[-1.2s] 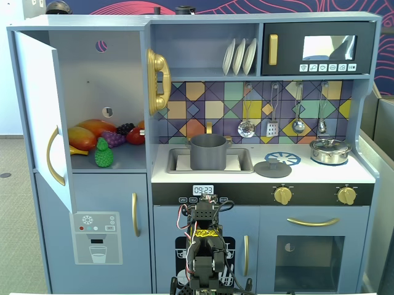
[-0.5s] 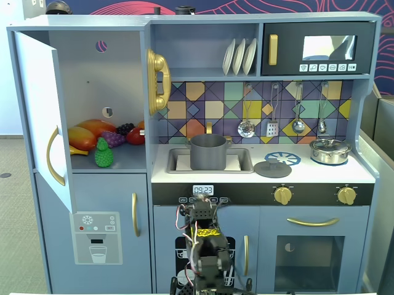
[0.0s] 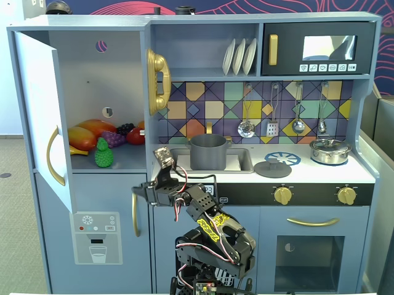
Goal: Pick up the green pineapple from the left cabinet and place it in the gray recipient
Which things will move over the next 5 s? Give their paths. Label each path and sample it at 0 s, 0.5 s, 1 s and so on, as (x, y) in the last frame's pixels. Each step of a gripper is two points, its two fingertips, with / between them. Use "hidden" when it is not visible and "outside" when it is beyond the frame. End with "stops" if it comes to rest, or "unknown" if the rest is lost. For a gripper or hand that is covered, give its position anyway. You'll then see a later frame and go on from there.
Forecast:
green toy pineapple: (103, 153) (103, 153) (103, 153) (103, 153) (103, 153) (103, 153) (102, 153) (123, 148) (159, 135) hidden hidden
black robot gripper: (131, 190)/(134, 188) (112, 175)/(115, 173) (108, 171)/(114, 168) (101, 171)/(117, 163) (94, 166)/(116, 158) (90, 162)/(113, 156) (87, 158)/(109, 154) (112, 154)/(130, 149) (164, 134)/(183, 131) (194, 125)/(211, 125) (195, 126)/(217, 129)

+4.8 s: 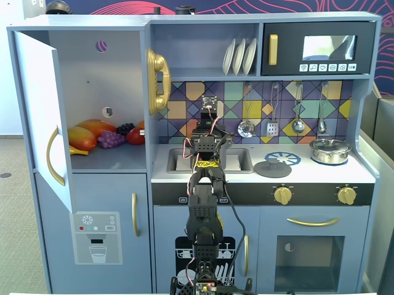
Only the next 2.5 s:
black robot gripper: (199, 129)/(215, 129) (190, 122)/(220, 128) (195, 147)/(210, 149) (198, 166)/(209, 167) (201, 184)/(208, 185) (204, 203)/(207, 203)

